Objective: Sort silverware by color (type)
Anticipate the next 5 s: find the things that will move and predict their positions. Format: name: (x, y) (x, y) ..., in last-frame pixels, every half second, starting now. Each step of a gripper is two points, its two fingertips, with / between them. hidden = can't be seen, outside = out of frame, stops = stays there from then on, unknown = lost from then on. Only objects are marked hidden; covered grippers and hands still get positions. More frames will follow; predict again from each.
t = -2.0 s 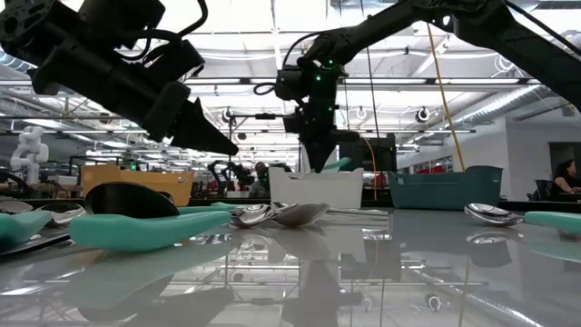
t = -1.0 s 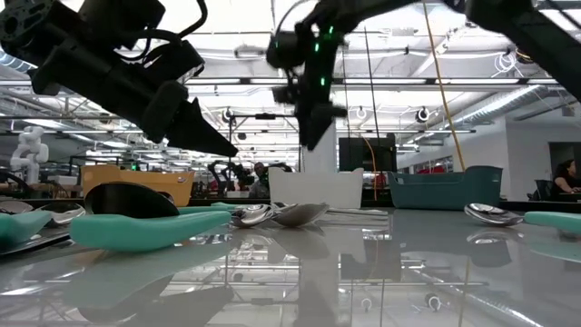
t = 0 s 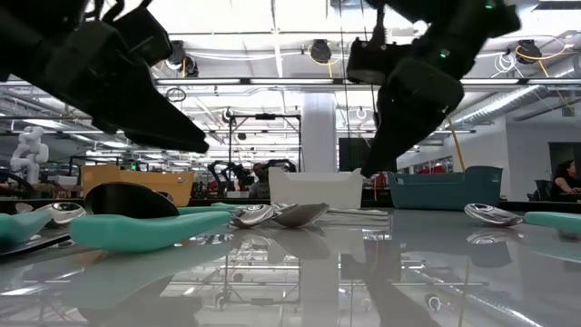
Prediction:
teal-handled spoon: (535, 218) (535, 218) (535, 218) (535, 218) (528, 215) (512, 209) (495, 202) (465, 150) (426, 76) (417, 74) (425, 77)
robot's left gripper: (208, 148)/(203, 139) (204, 150)/(200, 143) (191, 152)/(186, 140) (151, 134)/(135, 114) (178, 136)/(171, 125) (232, 125)/(234, 120) (244, 134)/(247, 131) (252, 145)/(259, 143) (269, 146)/(274, 144) (315, 194)/(325, 199) (307, 197)/(319, 206)
robot's right gripper: (364, 175)/(363, 175) (346, 147)/(352, 149) (428, 106)/(430, 119) (519, 155)/(533, 161) (524, 222)/(539, 219) (526, 225)/(540, 221) (518, 238)/(520, 236) (468, 152)/(467, 150) (410, 78)/(411, 75) (401, 76)/(401, 73) (414, 78)/(415, 75)

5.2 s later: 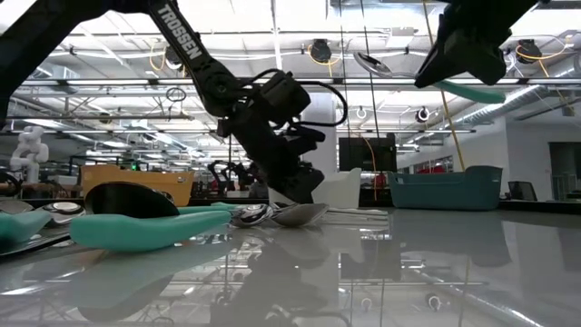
teal-handled spoon: (429, 80) (430, 81) (433, 84) (436, 86) (430, 110) (379, 116) (369, 133) (352, 150) (344, 146) (334, 147) (329, 163)
robot's left gripper: (299, 199)/(311, 207) (289, 200)/(303, 208) (297, 189)/(310, 196) (310, 143)/(319, 141) (260, 133)/(266, 125) (267, 106)/(274, 86) (256, 116)/(269, 92) (241, 129)/(263, 97) (243, 132)/(264, 94) (244, 136)/(260, 105) (267, 142)/(289, 117)
robot's right gripper: (417, 82)/(417, 79) (418, 82)/(418, 79) (420, 85)/(420, 81) (423, 88)/(423, 85) (420, 114)/(420, 111) (363, 120)/(363, 118) (359, 137)/(359, 135) (341, 153)/(341, 151) (336, 152)/(337, 150) (321, 146)/(322, 144) (316, 165)/(316, 162)

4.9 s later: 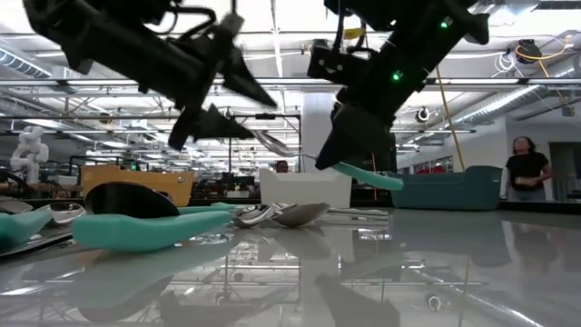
teal-handled spoon: (328, 163) (336, 167) (350, 155) (365, 144) (379, 132) (377, 132) (375, 133) (370, 136) (353, 130) (336, 124) (320, 117)
robot's left gripper: (258, 135)/(277, 106) (274, 143)/(295, 127) (276, 153)/(282, 148) (279, 150)/(280, 150) (299, 127)/(299, 127) (299, 128)/(299, 128) (297, 130)/(297, 130) (294, 132)/(299, 125) (257, 94)/(270, 82) (255, 92)/(262, 90) (270, 91)/(265, 91)
robot's right gripper: (318, 166)/(319, 164) (328, 173)/(328, 170) (331, 172)/(331, 170) (331, 173)/(332, 165) (379, 143)/(376, 133) (419, 153)/(413, 143) (416, 167)/(413, 161) (413, 170)/(411, 165) (412, 163)/(408, 158) (376, 148)/(374, 145) (347, 145)/(347, 144)

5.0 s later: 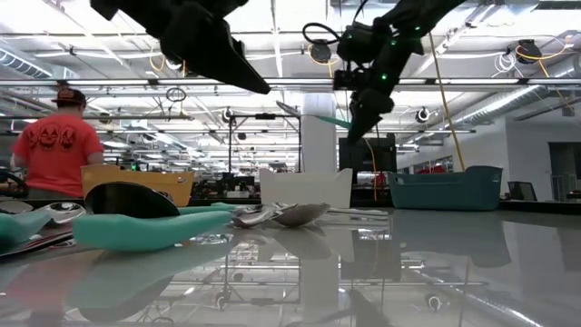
teal-handled spoon: (320, 117) (300, 136) (300, 152) (299, 151) (302, 164) (304, 166) hidden hidden hidden hidden hidden
robot's left gripper: (270, 91)/(265, 91) (262, 110)/(255, 110) (251, 140)/(248, 143) (253, 138)/(249, 141) (253, 138)/(249, 141) (253, 138)/(250, 140) (253, 138)/(249, 141) (247, 145)/(243, 147) (245, 143)/(239, 142) (253, 149)/(249, 145) (250, 169)/(245, 169)
robot's right gripper: (347, 145)/(347, 144) (331, 157)/(332, 157) (341, 167)/(342, 167) (330, 167)/(331, 167) (335, 178)/(336, 177) (335, 180)/(336, 179) (331, 175)/(332, 172) (323, 121)/(324, 121) (345, 158)/(344, 158) (351, 179)/(353, 176) (340, 219)/(344, 214)

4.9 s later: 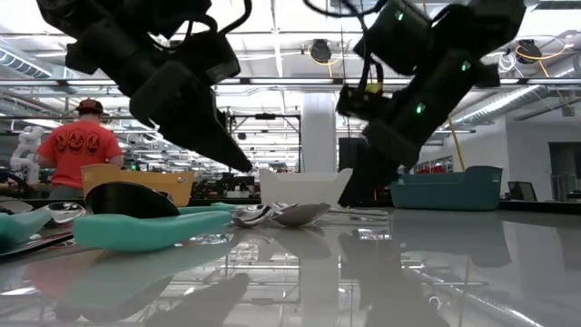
silver spoon: (329, 211) (327, 213) (339, 199) (353, 163) (367, 107) (375, 86) (377, 84) (379, 89) (389, 103) (407, 125) (425, 147)
robot's left gripper: (251, 170)/(246, 169) (249, 169)/(242, 169) (249, 169)/(242, 169) (253, 165)/(246, 165) (266, 158)/(264, 160) (269, 158)/(271, 159) stops
robot's right gripper: (341, 207)/(344, 203) (343, 236)/(346, 232) (353, 233)/(353, 232) (362, 170)/(362, 169) (373, 110)/(373, 109) (383, 86)/(383, 85) (386, 84)/(386, 82) (386, 85)/(386, 83) (391, 102)/(391, 100) (404, 116)/(404, 115) (429, 146)/(429, 145)

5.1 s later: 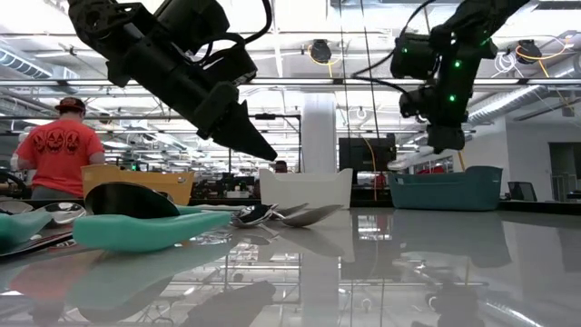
silver spoon: (428, 152) (438, 165) (440, 171) (445, 178) hidden hidden hidden hidden hidden hidden hidden
robot's left gripper: (271, 157)/(275, 158) (271, 157)/(275, 158) (271, 157)/(275, 157) (271, 156)/(276, 156) (271, 156)/(276, 156) (261, 161)/(272, 158) (238, 171)/(240, 175) (214, 189)/(217, 194) (221, 189)/(221, 196) (230, 190)/(226, 196) (240, 205)/(235, 211)
robot's right gripper: (436, 150)/(436, 148) (447, 164)/(447, 163) (444, 170)/(444, 169) (449, 176)/(451, 173) (417, 129)/(421, 128) (386, 105)/(383, 110) (379, 130)/(374, 135) (356, 121)/(347, 131) (364, 91)/(351, 107) (379, 86)/(364, 103) (386, 88)/(369, 104)

